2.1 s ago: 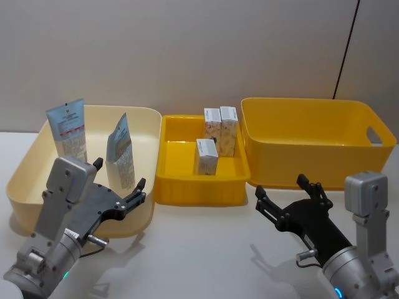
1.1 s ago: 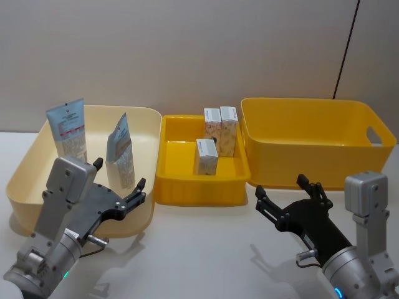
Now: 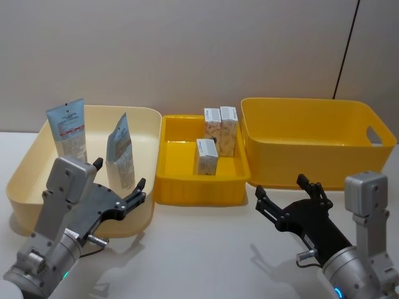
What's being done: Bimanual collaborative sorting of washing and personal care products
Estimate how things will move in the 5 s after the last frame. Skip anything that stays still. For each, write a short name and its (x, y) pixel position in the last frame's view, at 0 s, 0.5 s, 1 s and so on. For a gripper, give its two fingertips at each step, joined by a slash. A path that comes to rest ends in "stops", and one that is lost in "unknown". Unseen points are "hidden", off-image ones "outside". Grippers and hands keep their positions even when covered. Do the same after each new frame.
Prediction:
small patterned carton: (206, 159) (206, 159) (206, 159) (206, 159) (206, 159) (206, 159) (206, 159) (203, 159) (197, 161) (193, 159) (194, 146)
robot's right gripper: (260, 190)/(301, 178) (255, 187)/(295, 175) (231, 178)/(269, 164) (218, 156)/(256, 144) (210, 154)/(247, 143) (201, 149)/(237, 141) (191, 153)/(226, 147) (179, 157)/(214, 151) (178, 157)/(208, 151) (184, 155)/(199, 152) (185, 148)/(199, 145)

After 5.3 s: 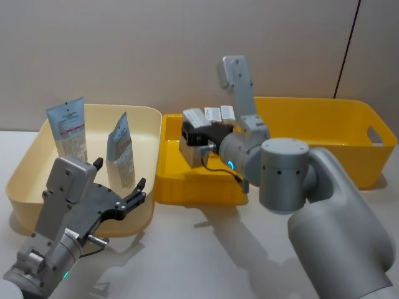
small patterned carton: (195, 138) (216, 85) (270, 45) (318, 57) (338, 72) (340, 124) (339, 136) stops
robot's left gripper: (101, 156)/(142, 177) (101, 156)/(142, 177) (101, 156)/(142, 177) (101, 156)/(142, 177) (101, 156)/(142, 177) (101, 156)/(142, 177) (101, 156)/(142, 177) (99, 134)/(139, 156) (96, 135)/(133, 157) (88, 145)/(122, 164) (89, 143)/(122, 161)
robot's right gripper: (187, 126)/(202, 123) (206, 72)/(222, 69) (261, 32)/(278, 28) (319, 36)/(337, 33) (330, 63)/(346, 60) (326, 73)/(353, 67) (321, 77)/(359, 70) stops

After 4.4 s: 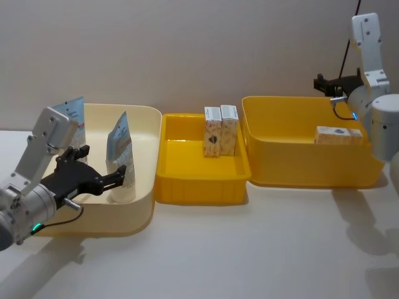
robot's left gripper: (89, 144)/(124, 164) (88, 143)/(121, 162) (93, 139)/(125, 156) (104, 128)/(136, 145) (118, 127)/(149, 146) (118, 135)/(149, 154) (118, 139)/(145, 156) (123, 144)/(137, 152) (124, 145)/(134, 151) stops

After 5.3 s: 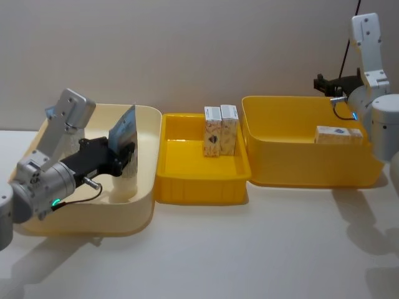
blue and white tube: (124, 153) (126, 128) (140, 94) (168, 57) (185, 44) (187, 45) (184, 48) (177, 53) (168, 59) (167, 62) (169, 64)
robot's left gripper: (122, 135)/(131, 141) (119, 120)/(129, 127) (135, 80)/(145, 88) (172, 38)/(181, 48) (188, 28)/(196, 39) (187, 29)/(195, 39) (185, 31)/(194, 41) (180, 36)/(189, 45) (168, 43)/(177, 52) (162, 47)/(171, 56) (169, 49)/(177, 58)
robot's right gripper: (321, 78)/(359, 71) (321, 78)/(359, 71) (320, 78)/(358, 70) (302, 69)/(338, 57) (275, 64)/(309, 47) (264, 71)/(296, 51) (257, 96)/(283, 72) (249, 117)/(269, 90) (236, 117)/(251, 90) (226, 125)/(242, 95) (215, 128)/(234, 96)

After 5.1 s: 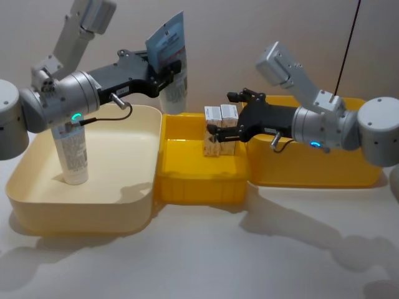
blue and white tube: (170, 64) (173, 66) (171, 66) (170, 67) (169, 67) (168, 67) (168, 67) (168, 67) (170, 69) (190, 65) (241, 56)
robot's left gripper: (170, 50)/(179, 59) (174, 53)/(182, 61) (172, 53)/(181, 61) (171, 54)/(180, 62) (170, 55)/(178, 62) (169, 56)/(178, 64) (169, 57)/(177, 64) (169, 57)/(178, 64) (164, 51)/(185, 69) (159, 48)/(189, 74) (159, 48)/(189, 74)
robot's right gripper: (212, 128)/(231, 96) (194, 122)/(214, 92) (181, 118)/(201, 93) (168, 110)/(191, 87) (160, 112)/(182, 85) (158, 110)/(177, 87) (159, 108)/(174, 89) (159, 108)/(174, 89) (159, 108)/(174, 89) (178, 103)/(194, 84) (228, 93)/(246, 77)

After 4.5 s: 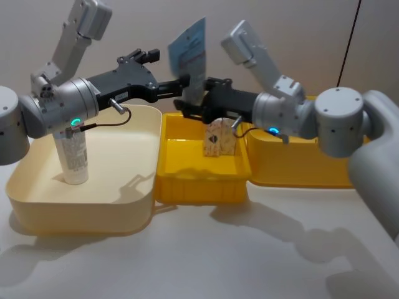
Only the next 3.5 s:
blue and white tube: (190, 65) (241, 56) (286, 50) (317, 60) (338, 90) (347, 101) (349, 100) (343, 135)
robot's right gripper: (178, 103)/(194, 84) (228, 93)/(246, 77) (271, 83)/(292, 70) (305, 79)/(327, 70) (323, 82)/(356, 72) (328, 84)/(363, 74) (332, 79)/(367, 69) (341, 55)/(378, 46)

